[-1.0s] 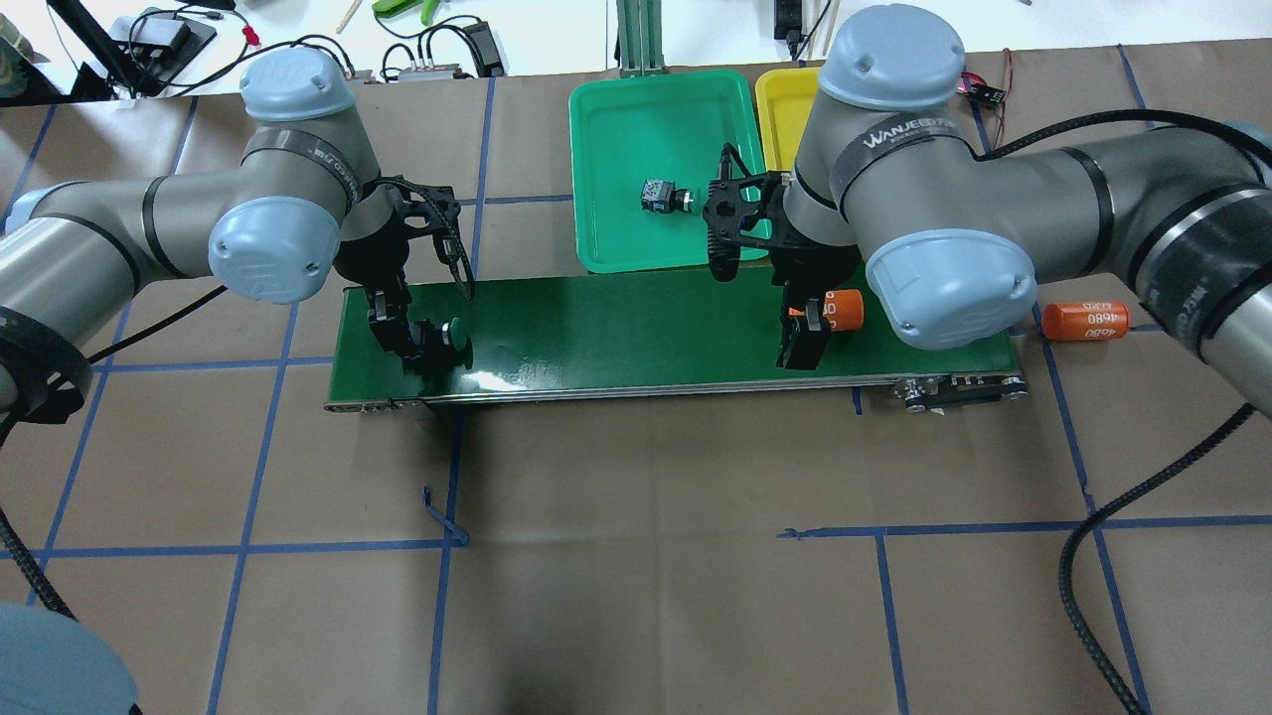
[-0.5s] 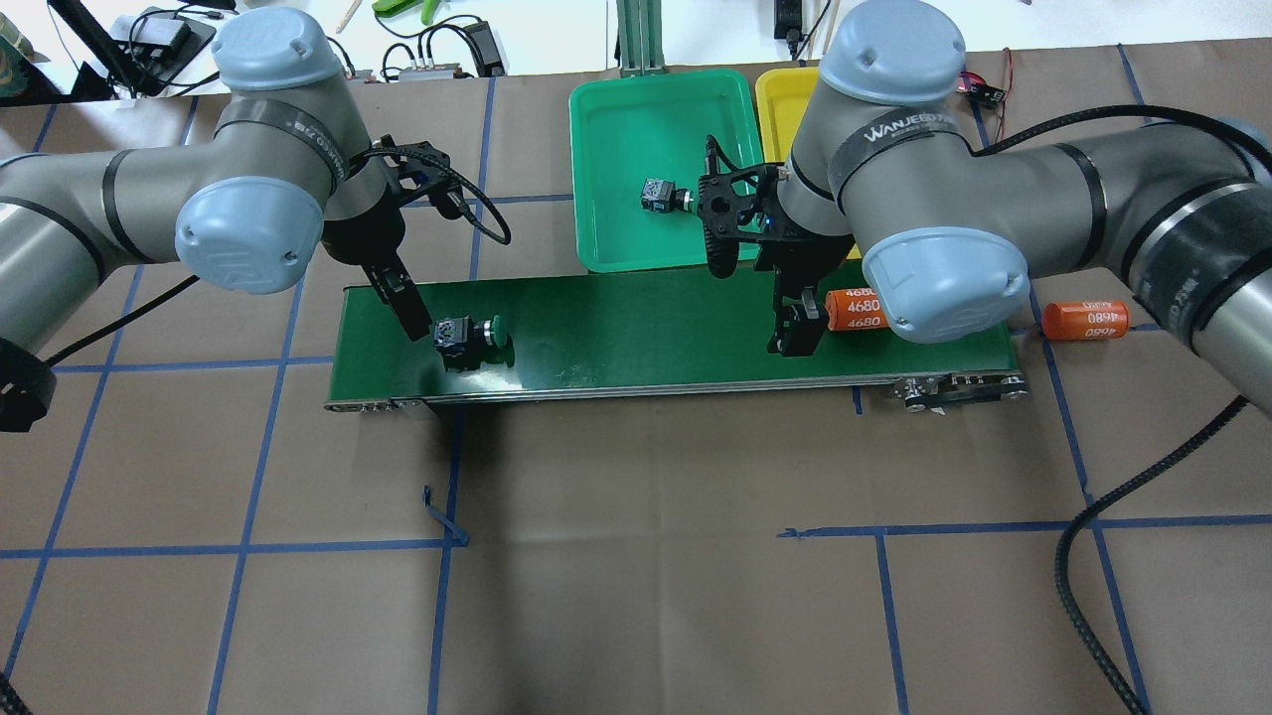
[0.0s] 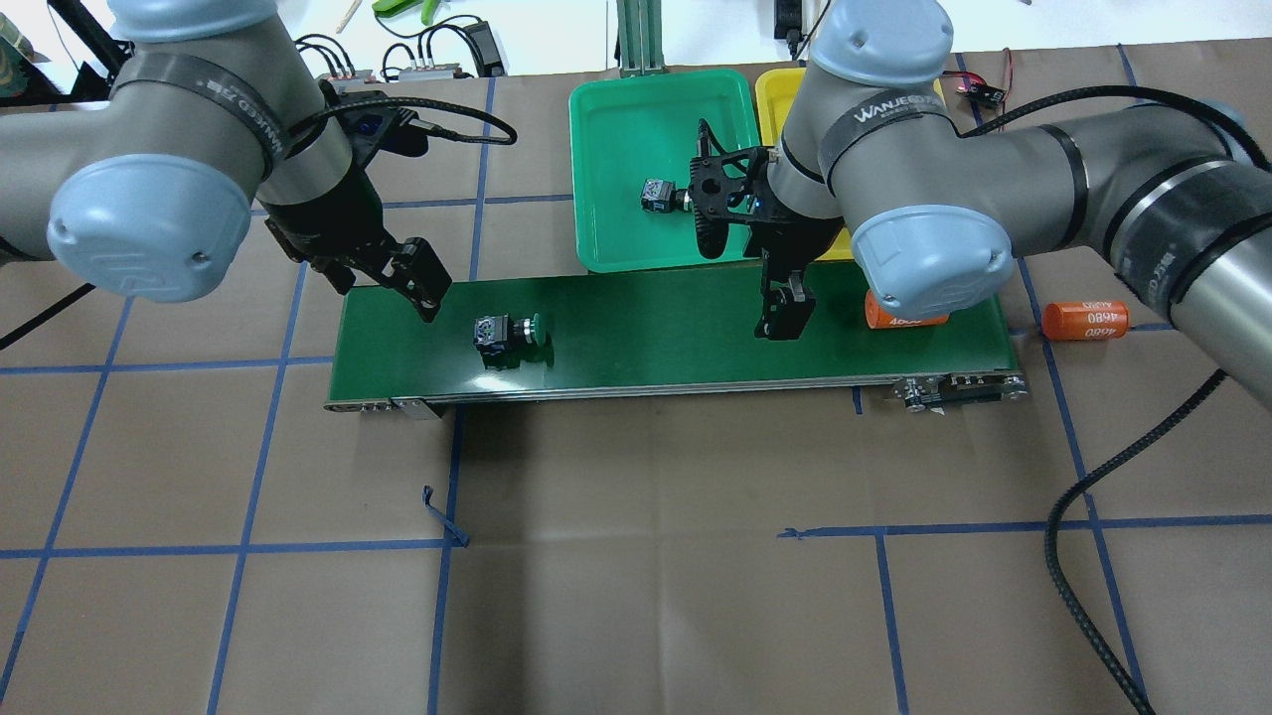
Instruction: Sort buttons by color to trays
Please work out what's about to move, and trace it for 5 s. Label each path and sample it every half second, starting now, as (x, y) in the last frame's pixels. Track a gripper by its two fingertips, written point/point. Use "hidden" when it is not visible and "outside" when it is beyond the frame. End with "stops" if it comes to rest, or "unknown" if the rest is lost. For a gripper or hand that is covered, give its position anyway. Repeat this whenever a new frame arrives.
green-capped black push button: (511, 336) (550, 333) (593, 330) (636, 327) (677, 326) (719, 324) (760, 312) (800, 277) (799, 170) (743, 100) (687, 137)
orange cylinder with white numbers: (906, 308) (951, 305) (980, 302) hidden hidden (1055, 429) (1053, 444) (1050, 462) (1049, 463) hidden hidden
robot's left gripper: (354, 288)/(430, 312) (316, 268)/(410, 272) (281, 246)/(382, 248) (288, 253)/(386, 256) stops
robot's right gripper: (763, 331)/(753, 257) (742, 322)/(738, 250) (673, 317)/(679, 248) (634, 340)/(644, 273) (668, 347)/(670, 281) (722, 350)/(726, 291) (768, 331)/(767, 291) (810, 288)/(809, 264) (811, 184)/(810, 157) (753, 108)/(753, 84) (692, 129)/(693, 106)

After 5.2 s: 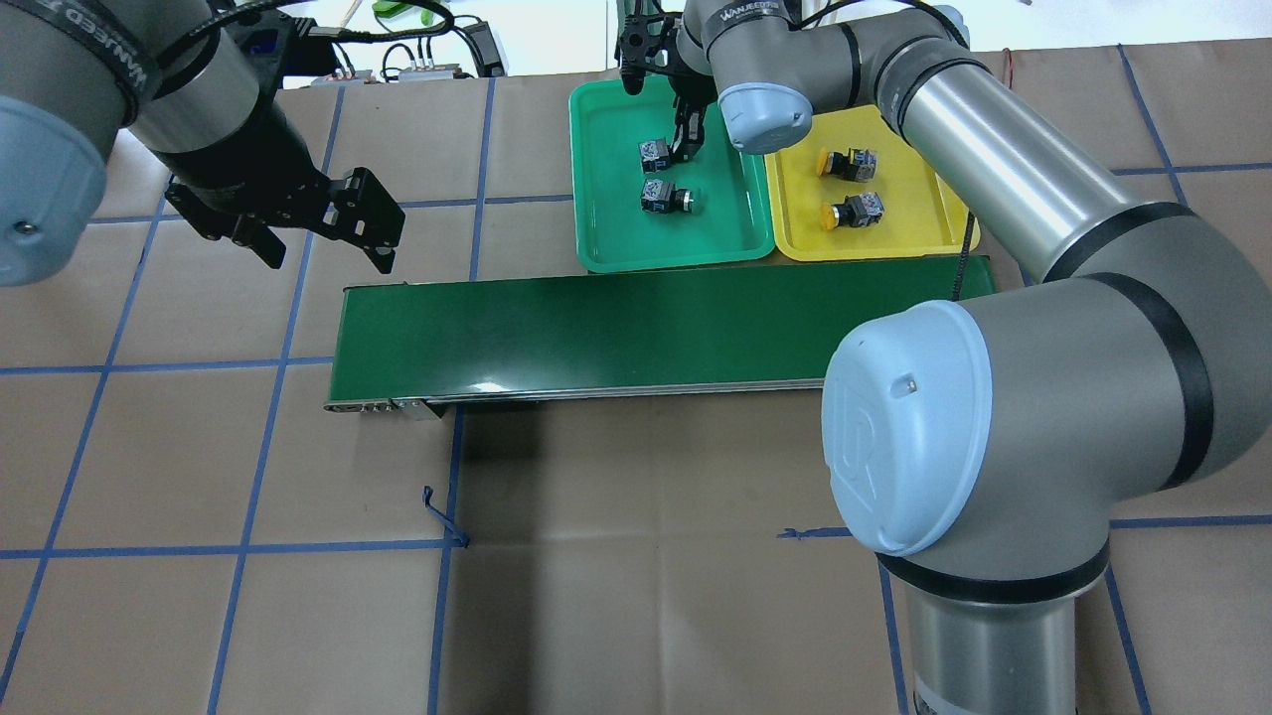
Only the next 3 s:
robot's right gripper: (681, 142)/(684, 106) (718, 152)/(735, 93) (781, 173)/(848, 136) (846, 210)/(942, 199) (872, 237)/(983, 240) (884, 240)/(997, 240) (883, 233)/(996, 233)

